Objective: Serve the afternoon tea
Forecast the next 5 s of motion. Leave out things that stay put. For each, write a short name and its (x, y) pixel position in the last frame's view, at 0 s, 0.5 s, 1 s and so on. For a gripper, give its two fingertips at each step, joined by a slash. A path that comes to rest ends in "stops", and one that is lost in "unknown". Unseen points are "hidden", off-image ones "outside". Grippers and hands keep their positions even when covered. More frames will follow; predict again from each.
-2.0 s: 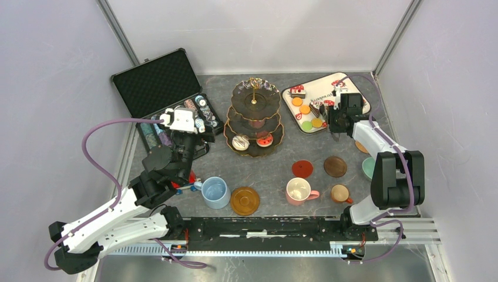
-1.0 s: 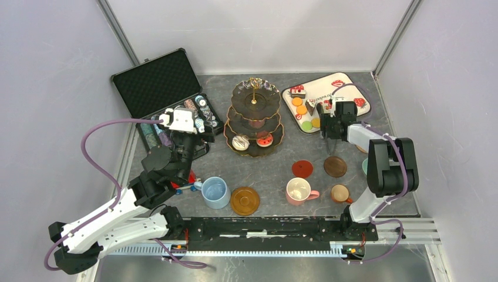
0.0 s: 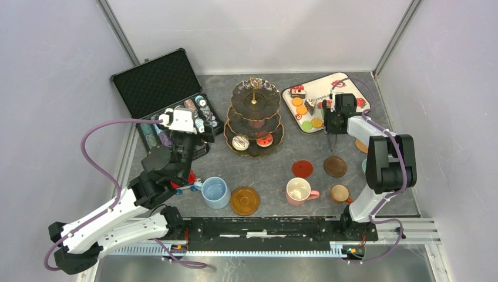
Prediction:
black-tipped serving tongs: (328, 125) (327, 125) (326, 124) (325, 125) (323, 127) (322, 126) (327, 126) (328, 125) (320, 120) (296, 126) (284, 127)
green cake slice: (323, 105) (323, 105) (323, 105) (322, 105) (321, 106) (321, 106) (324, 105) (325, 105) (313, 100) (286, 106) (275, 108)
robot's right gripper: (327, 131)/(337, 131) (325, 133)/(334, 132) (326, 133)/(334, 132) (327, 133)/(334, 132) (322, 135)/(336, 134) (321, 131)/(338, 130) (326, 131)/(335, 130) (329, 130)/(334, 129) (324, 122)/(329, 121) (292, 133)/(296, 132) (279, 131)/(283, 130)

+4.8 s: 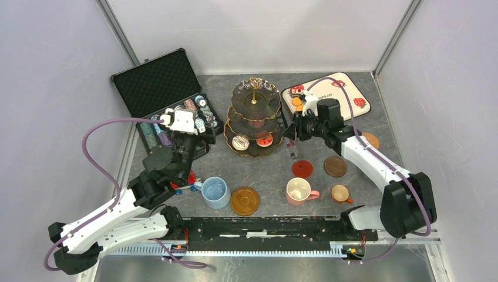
black-tipped serving tongs: (286, 129) (280, 125) (282, 121) (290, 116) (316, 120) (318, 121) (316, 120) (315, 118) (320, 117) (314, 123) (295, 136)
green cake slice: (278, 107) (270, 110) (268, 112) (267, 116) stops
chocolate cake wedge: hidden hidden hidden hidden (309, 106) (309, 106) (309, 105) (310, 104) (315, 101) (305, 104) (281, 117)
robot's right gripper: (284, 134)/(287, 133) (276, 128)/(281, 126) (275, 126)/(282, 124) (285, 122)/(291, 121) (318, 126)/(326, 125) (317, 131)/(325, 130) (313, 127)/(322, 126) (313, 123)/(321, 123) (321, 121)/(327, 120) (315, 134)/(320, 133) (290, 146)/(295, 144)

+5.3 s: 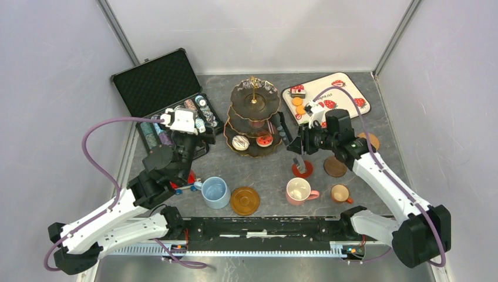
black-tipped serving tongs: (289, 140) (277, 141) (266, 142) (269, 144) (278, 140) (296, 130) (315, 120) (311, 107) stops
chocolate cake wedge: (273, 124) (262, 125) (251, 127) stops
robot's right gripper: (288, 147)/(292, 145) (274, 152)/(278, 150) (268, 147)/(272, 145) (267, 147)/(274, 144) (278, 148)/(284, 145) (309, 144)/(316, 141) (316, 126)/(324, 123) (312, 111)/(319, 108) (311, 107)/(317, 101) (314, 107)/(320, 101) (315, 109)/(320, 104)

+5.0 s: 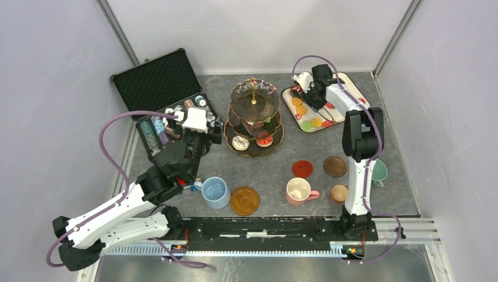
black-tipped serving tongs: (312, 104) (317, 104) (315, 104) (312, 105) (311, 105) (312, 105) (315, 102) (318, 124) (306, 144) (291, 149) (285, 145)
red-topped layered cake: (296, 92) (302, 92) (301, 92) (300, 93) (300, 93) (301, 91) (305, 86) (309, 104) (294, 122) (275, 130) (266, 129)
robot's left gripper: (190, 111)/(219, 116) (190, 110)/(218, 116) (188, 110)/(218, 116) (188, 110)/(218, 116) (188, 110)/(218, 116) (188, 110)/(217, 116) (188, 110)/(217, 115) (186, 110)/(216, 114) (175, 101)/(206, 103) (179, 118)/(208, 122) (177, 120)/(206, 125)
robot's right gripper: (315, 109)/(320, 104) (320, 108)/(325, 104) (318, 110)/(324, 106) (314, 111)/(322, 107) (314, 109)/(320, 106) (313, 109)/(318, 106) (315, 107)/(320, 105) (318, 130)/(322, 130) (304, 152)/(309, 150) (289, 157)/(293, 156) (284, 152)/(288, 149)

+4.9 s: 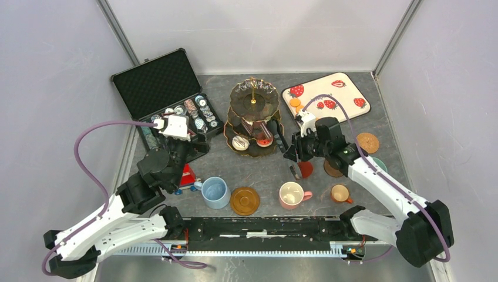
black-tipped serving tongs: (285, 146) (286, 143) (285, 143) (284, 143) (292, 140) (320, 133) (315, 116) (315, 114) stops
robot's left gripper: (177, 120)/(206, 124) (177, 120)/(205, 125) (176, 120)/(205, 124) (177, 119)/(206, 124) (177, 119)/(205, 123) (178, 120)/(206, 124) (179, 120)/(207, 124) (184, 120)/(212, 124) stops
robot's right gripper: (285, 155)/(288, 153) (283, 150)/(287, 147) (283, 149)/(287, 146) (283, 149)/(288, 145) (292, 148)/(297, 143) (319, 140)/(326, 137) (315, 122)/(323, 119) (315, 116)/(326, 113) stops

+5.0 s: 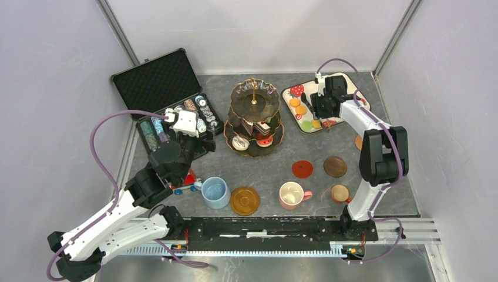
black-tipped serving tongs: (314, 111) (303, 110) (303, 112) (301, 113) (303, 113) (320, 116) (312, 101) (288, 99) (278, 103) stops
orange macaron: (295, 102) (295, 102) (295, 102) (294, 102) (296, 101) (313, 97) (300, 76) (269, 74) (258, 80) (258, 86) (261, 96)
robot's right gripper: (315, 116)/(325, 114) (304, 114)/(313, 111) (305, 117)/(314, 114) (304, 120)/(313, 117) (307, 118)/(313, 116) (317, 121)/(323, 119) (312, 110)/(318, 108) (285, 109)/(290, 105) (281, 115)/(286, 112) (278, 114)/(285, 109) (292, 103)/(299, 99)

